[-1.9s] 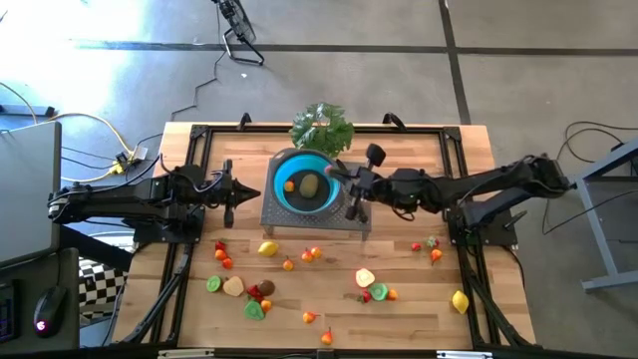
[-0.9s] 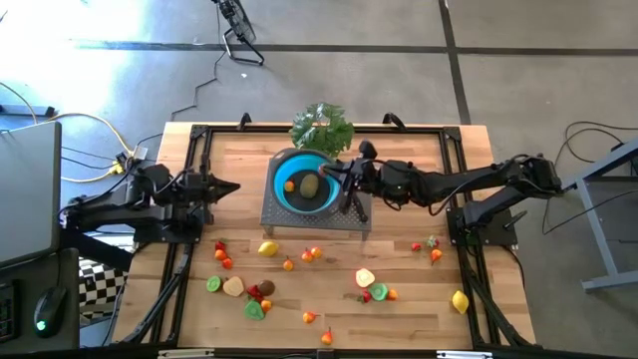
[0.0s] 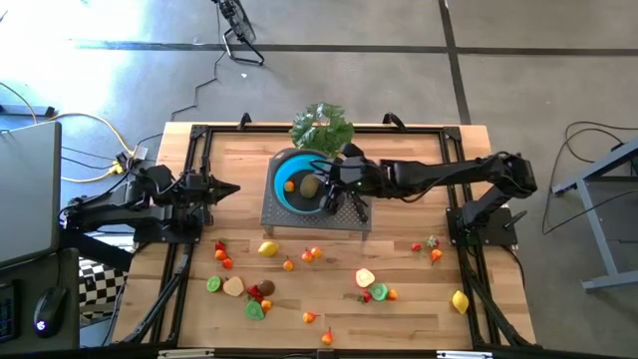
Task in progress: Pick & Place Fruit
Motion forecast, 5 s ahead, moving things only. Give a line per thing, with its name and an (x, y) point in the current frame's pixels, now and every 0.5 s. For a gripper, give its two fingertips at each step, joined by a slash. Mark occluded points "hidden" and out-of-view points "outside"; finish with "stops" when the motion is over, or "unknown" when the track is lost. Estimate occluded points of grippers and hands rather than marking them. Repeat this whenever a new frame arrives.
robot's right gripper: (315, 174)/(315, 174) (315, 179)/(319, 171) (344, 187)/(345, 182) (383, 205)/(383, 205) (398, 223)/(398, 223) (420, 239)/(420, 239) (422, 250)/(422, 250) (429, 257)/(429, 257) (425, 261)/(436, 261) (419, 259)/(431, 260) (415, 255)/(426, 255)

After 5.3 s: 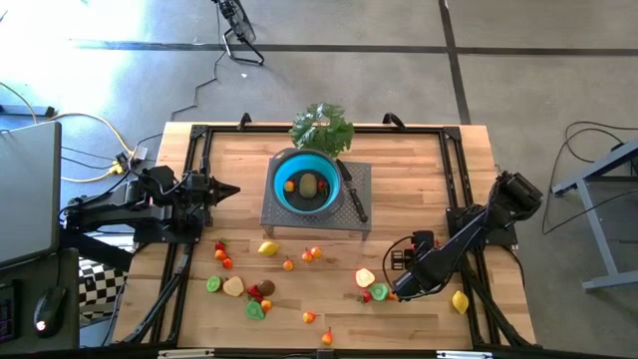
small red apple: (416, 246) hidden hidden hidden hidden (397, 232) (387, 212) (367, 189) (347, 165) (332, 154) (323, 162)
robot's right gripper: (414, 255)/(425, 255) (415, 253)/(425, 253) (418, 254)/(422, 254) (420, 254)/(421, 254) (418, 253)/(419, 253) (401, 239)/(401, 239) (392, 219)/(392, 219) (394, 185)/(394, 185) (363, 160)/(363, 159) (336, 161)/(336, 161) (331, 167)/(332, 167)

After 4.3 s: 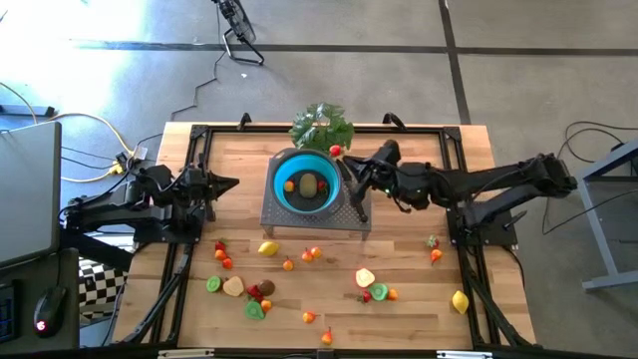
small red apple: (335, 151) (326, 159) (318, 168) (311, 175) (315, 176) stops
robot's right gripper: (344, 158)/(344, 158) (332, 165)/(332, 165) (328, 173)/(328, 173) (320, 177)/(320, 177) (327, 180)/(327, 180) (326, 184)/(329, 178) (351, 200)/(351, 200) (399, 217)/(399, 217) (400, 229)/(400, 229) (423, 233)/(423, 233) (434, 237)/(434, 237)

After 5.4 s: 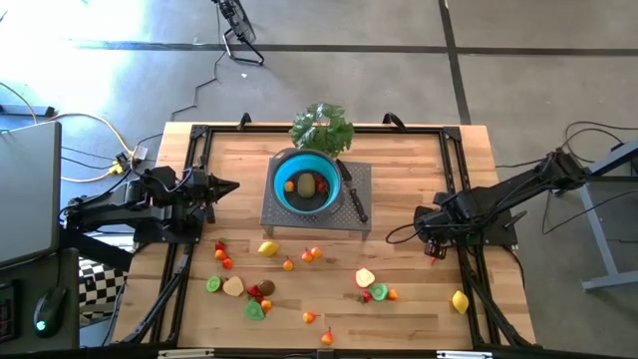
strawberry with green leaves: hidden hidden hidden hidden hidden hidden hidden hidden (365, 214) (338, 200) (316, 189)
robot's right gripper: (428, 234)/(429, 229) (428, 243)/(428, 232) (428, 244)/(428, 233) (427, 245)/(428, 234) (427, 243)/(427, 237) (427, 241)/(427, 241) (411, 234)/(411, 234) (391, 225)/(391, 224) (358, 212)/(358, 212) (324, 195)/(324, 194) (319, 181)/(319, 181)

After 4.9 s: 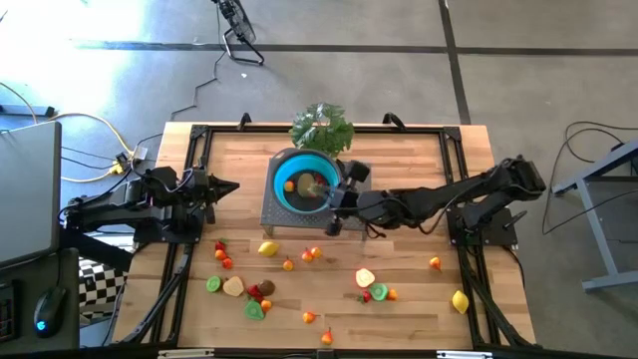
robot's right gripper: (317, 187)/(317, 187) (324, 178)/(324, 177) (324, 178)/(324, 178) (323, 180)/(326, 176) (324, 187)/(325, 184) (344, 203)/(344, 203) (378, 227)/(378, 227) (410, 243)/(410, 243) (431, 257)/(431, 257) (444, 257)/(444, 256) (437, 261)/(447, 256)

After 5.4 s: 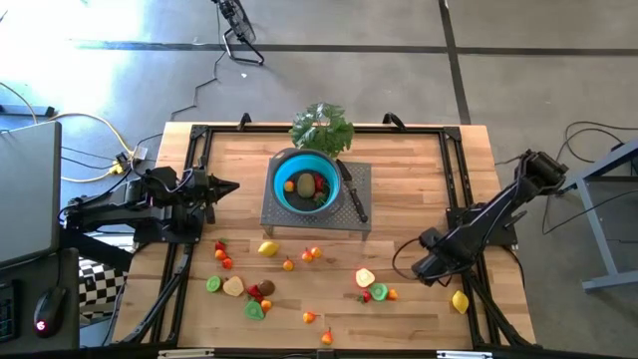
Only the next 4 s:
small orange-yellow pear: hidden hidden hidden hidden hidden hidden hidden (336, 196) (328, 186)
robot's right gripper: (431, 268)/(444, 260) (428, 268)/(440, 261) (430, 267)/(436, 262) (423, 272)/(428, 268) (404, 272)/(409, 268) (363, 259)/(366, 254) (335, 228)/(336, 222) (331, 199)/(333, 191) (322, 190)/(325, 182)

